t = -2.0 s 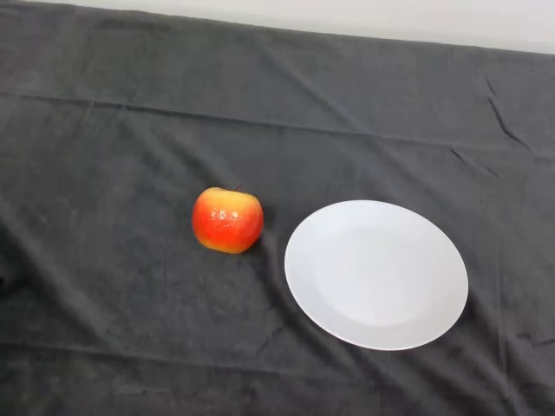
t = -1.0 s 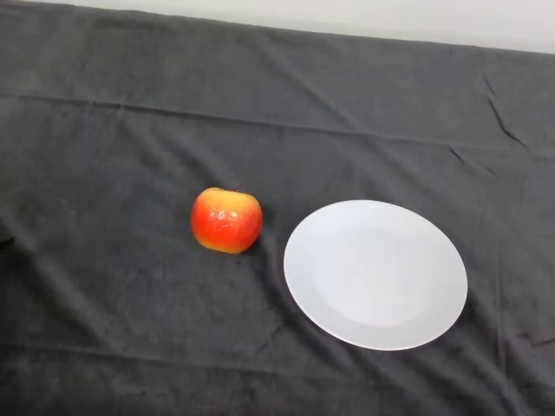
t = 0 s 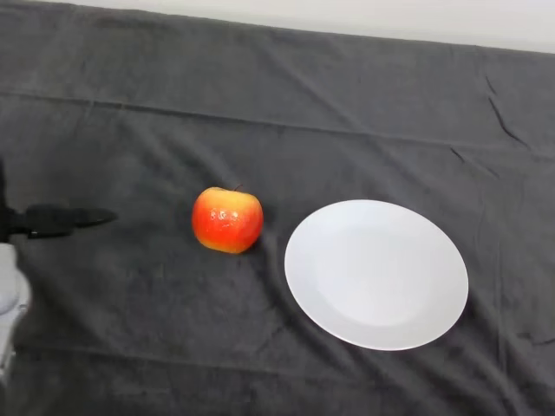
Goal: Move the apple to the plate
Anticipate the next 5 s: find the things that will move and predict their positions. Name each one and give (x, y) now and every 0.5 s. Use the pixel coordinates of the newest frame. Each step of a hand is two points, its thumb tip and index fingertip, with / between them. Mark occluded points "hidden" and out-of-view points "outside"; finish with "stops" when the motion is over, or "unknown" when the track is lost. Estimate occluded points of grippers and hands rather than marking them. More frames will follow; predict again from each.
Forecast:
red and yellow apple: (227, 220) (227, 220) (227, 220) (227, 220) (231, 220) (234, 218) (303, 166) (343, 216) (361, 260) (364, 276) (383, 279)
black robot hand: (118, 216)/(0, 59) (204, 236)/(100, 57) (241, 262)/(176, 77) (267, 283)/(227, 105) (273, 252)/(277, 184) (280, 253)/(280, 192) (338, 207)/(356, 140) (374, 261)/(401, 194) (387, 308)/(421, 245) (385, 332)/(426, 227) (356, 307)/(382, 126)

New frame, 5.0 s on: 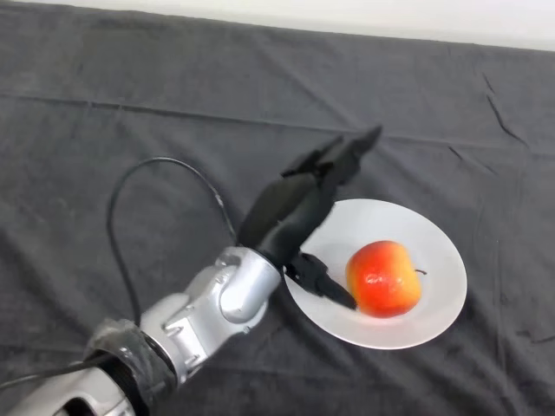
red and yellow apple: (383, 279) (376, 263) (373, 276) stops
black robot hand: (356, 307)/(382, 126) (331, 236)/(294, 35) (265, 202)/(165, 10) (203, 188)/(62, 10) (118, 176)/(0, 17) (61, 169)/(0, 39) (18, 199)/(0, 78) (6, 193)/(0, 78) outside outside outside

